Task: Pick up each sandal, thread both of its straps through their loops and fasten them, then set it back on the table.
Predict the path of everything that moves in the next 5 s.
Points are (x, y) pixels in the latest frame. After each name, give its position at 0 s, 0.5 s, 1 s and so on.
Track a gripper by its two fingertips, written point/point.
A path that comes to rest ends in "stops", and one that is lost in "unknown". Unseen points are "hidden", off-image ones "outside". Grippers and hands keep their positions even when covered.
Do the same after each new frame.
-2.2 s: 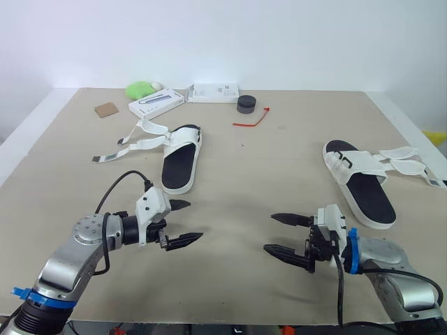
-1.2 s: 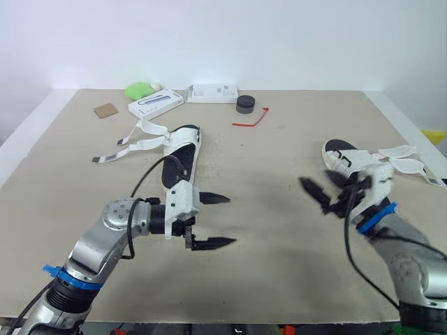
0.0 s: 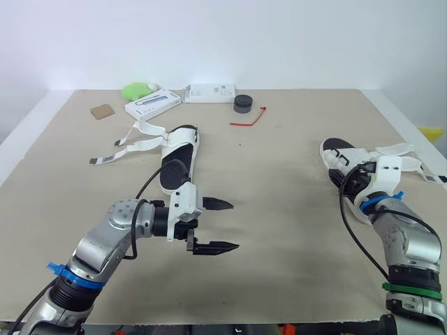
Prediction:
white and black strap sandal: (358, 179) (341, 177) (297, 191) (263, 218) stops
left gripper: (233, 207)/(239, 246) (230, 204)/(236, 243) (221, 206)/(225, 245) (214, 213)/(218, 253) (212, 215)/(216, 254) (212, 215)/(215, 255) (212, 210)/(216, 244) (214, 207)/(218, 229) (220, 222)/(220, 225) stops
right gripper: (351, 167)/(330, 171) (326, 170)/(320, 171) (290, 195)/(287, 196) (271, 234)/(268, 238) (271, 228)/(273, 247) (272, 218)/(278, 255) (275, 203)/(282, 244) (278, 184)/(281, 218) (271, 169)/(268, 185) (259, 168)/(255, 164) (252, 159)/(249, 155)

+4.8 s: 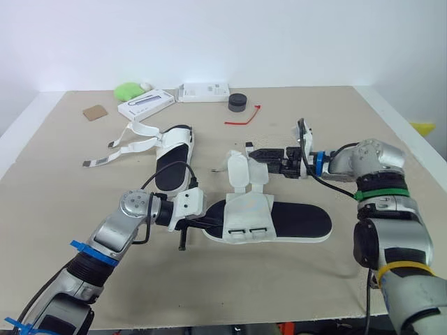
white and black strap sandal: (264, 216) (264, 216) (265, 217) (265, 217) (265, 223) (266, 226) (267, 226) (268, 227) (269, 228) stops
right gripper: (252, 160)/(249, 154) (252, 158)/(250, 156) (254, 160)/(252, 158) (248, 175)/(247, 178) (253, 226)/(254, 230) (256, 232)/(258, 235) (250, 218)/(253, 223) (252, 199)/(252, 217) (249, 186)/(248, 214) (236, 197)/(235, 220) (238, 211)/(232, 224)

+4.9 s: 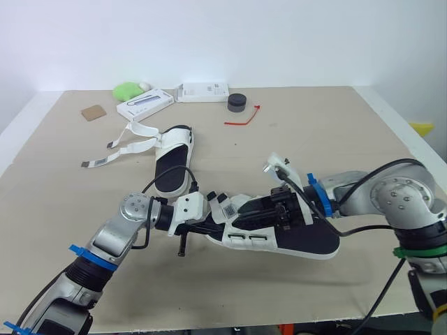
white and black strap sandal: (271, 229) (271, 229) (271, 229) (272, 229) (271, 230) (271, 230) (271, 230) (270, 228) (262, 214) stops
right gripper: (237, 210)/(232, 224) (239, 216)/(234, 224) (234, 221)/(231, 224) (238, 207)/(236, 211) (240, 226)/(241, 229) (244, 232)/(253, 252) (261, 227)/(275, 274) (263, 254)/(267, 285) (259, 240)/(260, 266) (255, 247)/(251, 268) (250, 263)/(247, 269)

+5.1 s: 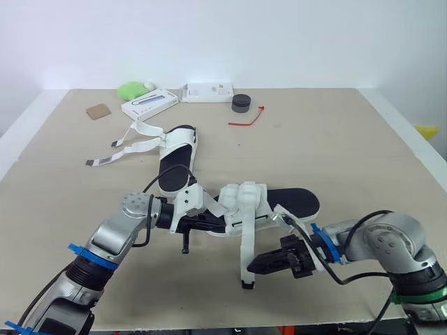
right gripper: (249, 267)/(247, 269) (254, 237)/(252, 239) (260, 208)/(258, 210) (263, 199)/(261, 201) (262, 200)/(260, 202) (257, 200)/(255, 202) (251, 203)/(249, 205) (251, 197)/(249, 199) (258, 202)/(255, 204) (260, 207)/(258, 209) (261, 210)/(259, 212)

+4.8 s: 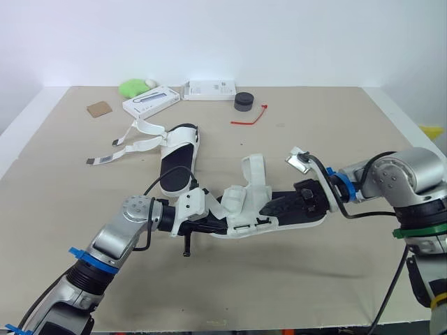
right gripper: (261, 211)/(259, 213) (260, 210)/(258, 212) (259, 209)/(257, 211) (260, 209)/(258, 211) (260, 209)/(258, 211) (259, 210)/(257, 212) (258, 210)/(256, 212) (256, 209)/(254, 211) (254, 199)/(252, 201) (256, 212)/(254, 214) (258, 217)/(256, 220)

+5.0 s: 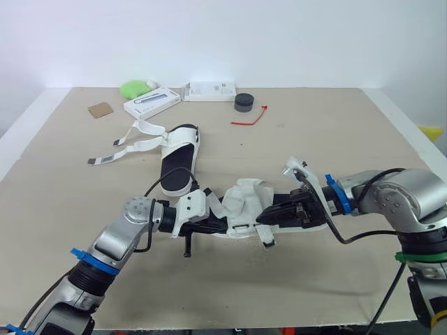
right gripper: (258, 217)/(256, 220) (283, 230)/(284, 255) (272, 230)/(269, 253) (270, 243)/(267, 261) (274, 266)/(273, 276) (276, 283)/(279, 288) (274, 275)/(278, 288) (267, 263)/(274, 280) (256, 249)/(267, 267) (247, 242)/(263, 261) (247, 251)/(260, 262)

